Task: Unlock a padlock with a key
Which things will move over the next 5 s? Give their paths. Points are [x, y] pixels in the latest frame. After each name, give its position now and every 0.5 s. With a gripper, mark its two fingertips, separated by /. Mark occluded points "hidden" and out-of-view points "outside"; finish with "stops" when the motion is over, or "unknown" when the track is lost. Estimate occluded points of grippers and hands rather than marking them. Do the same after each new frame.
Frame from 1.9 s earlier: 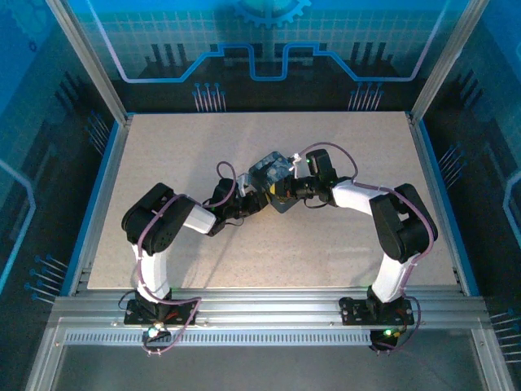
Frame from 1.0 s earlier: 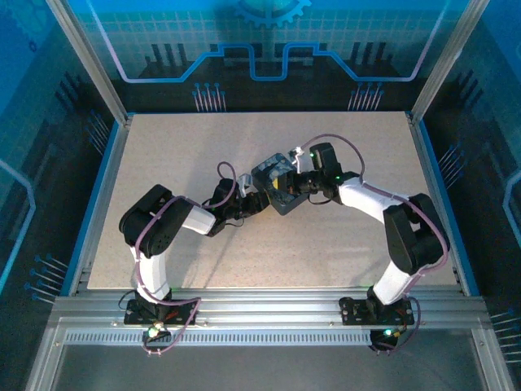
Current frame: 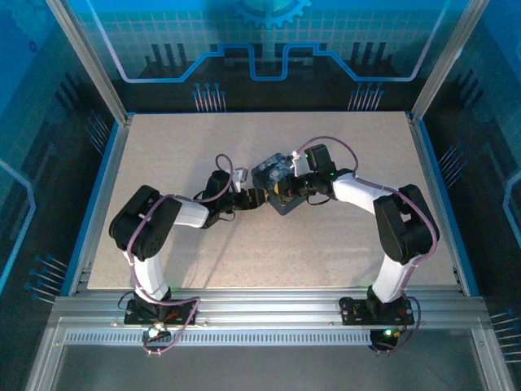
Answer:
robot's left gripper: [253, 193]/[265, 193] [259, 193]/[270, 195] [265, 194]/[273, 195] [268, 196]/[276, 197] [270, 197]/[276, 197] [271, 196]/[277, 195] [273, 198]/[277, 197] stops
robot's right gripper: [278, 188]/[279, 188] [278, 188]/[279, 188] [278, 188]/[278, 188] [278, 188]/[278, 188] [278, 188]/[278, 188] [278, 188]/[278, 188] [278, 188]/[278, 188] [279, 183]/[279, 183] [291, 207]/[291, 206] [290, 215]/[290, 215] [292, 215]/[292, 215]

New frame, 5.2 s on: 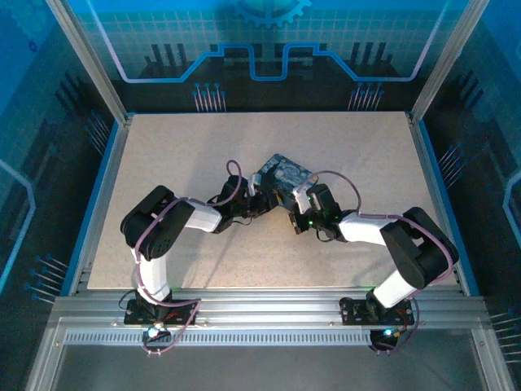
robot's right gripper: [293, 213]/[294, 213] [293, 212]/[294, 212] [291, 212]/[292, 212] [290, 209]/[290, 209] [290, 209]/[290, 209] [289, 209]/[290, 209] [290, 208]/[290, 208] [288, 206]/[288, 206] [287, 205]/[288, 205] [287, 204]/[287, 204] [286, 202]/[286, 201]

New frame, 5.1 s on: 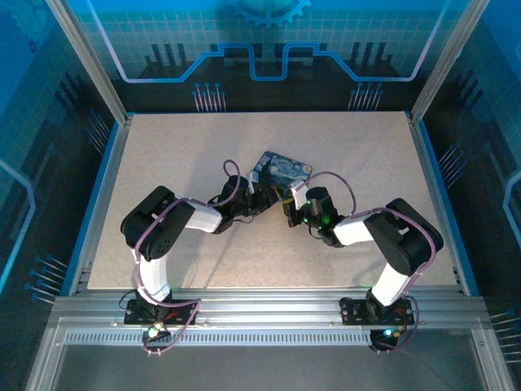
blue Starry Night tin box: [281, 178] [280, 178] [278, 178] [277, 179] [275, 181] [273, 182] stops
small blue padlock: hidden hidden hidden [275, 200] [273, 202] [271, 204] [270, 206] [269, 207] [269, 209] stops
small silver key: [282, 202] [281, 202] [281, 203] [280, 204] [278, 208] [276, 210] [274, 212] [272, 214] [272, 215] stops
robot's left gripper: [276, 197]/[279, 194] [274, 195]/[278, 192] [274, 202]/[283, 197] [255, 204]/[263, 195] [260, 204]/[265, 195] [263, 208]/[268, 199] [265, 207]/[268, 199] [267, 204]/[268, 200] stops
robot's right gripper: [285, 201]/[286, 201] [283, 200]/[284, 199] [284, 201]/[284, 201] [284, 204]/[284, 204] [281, 205]/[282, 205] [279, 206]/[279, 206] [274, 209]/[275, 209] [274, 209]/[274, 209] [273, 209]/[278, 209] [280, 208]/[294, 202] [275, 225]/[288, 205]

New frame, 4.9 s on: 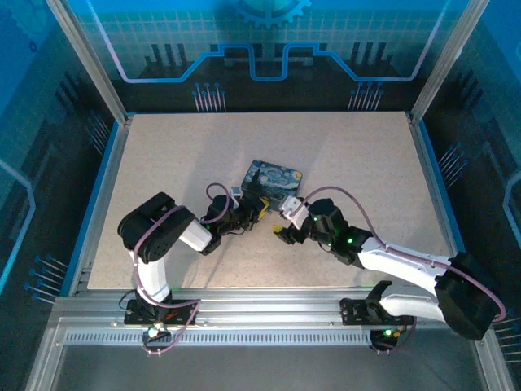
robot's left gripper: [266, 203]/[267, 201] [267, 205]/[267, 204] [267, 206]/[267, 204] [267, 206]/[267, 205] [267, 207]/[267, 205] [266, 206]/[266, 204] [267, 205]/[267, 204] [266, 206]/[266, 204] [265, 207]/[265, 202] [262, 211]/[264, 197] [247, 208]/[256, 193]
robot's right gripper: [277, 222]/[291, 204] [274, 229]/[282, 211] [270, 219]/[274, 208] [271, 217]/[274, 209] [272, 214]/[273, 209] stops

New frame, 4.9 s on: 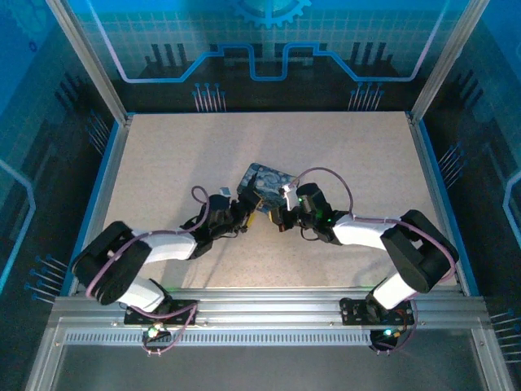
small blue padlock: [260, 207] [259, 205] [260, 206] [261, 207] [263, 215] [268, 214] [270, 212] stops
small silver key: [268, 213] [265, 212] [263, 212] [263, 214] [263, 225] [265, 223] [266, 221] stops
robot's left gripper: [253, 210]/[259, 196] [227, 205]/[244, 189] [215, 205]/[236, 191] [212, 202]/[233, 188] [210, 197]/[231, 184] [223, 187]/[243, 177] [229, 192]/[247, 183] [230, 193]/[248, 184] stops
robot's right gripper: [272, 211]/[273, 210] [270, 211]/[270, 211] [266, 208]/[266, 208] [266, 207]/[268, 207] [270, 205]/[276, 206] [277, 196]/[285, 197] [288, 209]/[296, 211] [279, 214]/[286, 217] [274, 209]/[279, 211] [272, 207]/[276, 209] [271, 205]/[275, 207]

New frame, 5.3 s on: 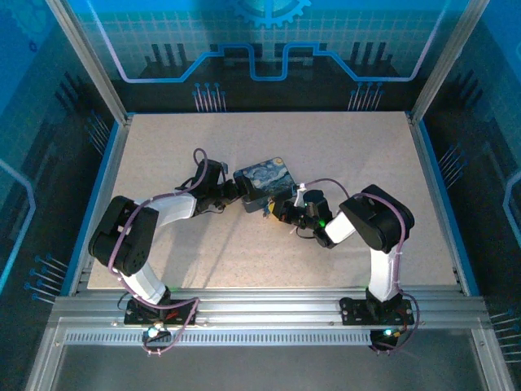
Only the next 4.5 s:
small blue padlock: [267, 209] [270, 210] [274, 207] [277, 206] [280, 205] [285, 204] [291, 204] [298, 205] [298, 220] [297, 238]
small silver key: [265, 217] [268, 217] [270, 213] [273, 213] [276, 212] [282, 211] [288, 211] [294, 212] [297, 228] [296, 246]
robot's left gripper: [233, 195]/[250, 185] [236, 197]/[253, 188] [238, 198]/[256, 190] [239, 199]/[257, 191] [239, 200]/[258, 192] [242, 199]/[262, 193] [242, 198]/[263, 194] [231, 199]/[256, 196] [213, 190]/[240, 187] [205, 189]/[232, 188]
robot's right gripper: [273, 205]/[274, 206] [277, 206]/[277, 206] [282, 203]/[282, 204] [285, 203]/[285, 203] [287, 202]/[288, 202] [292, 201]/[293, 202] [298, 199]/[298, 199] [305, 201]/[305, 201] [304, 214]/[305, 214] [300, 236]/[301, 237]

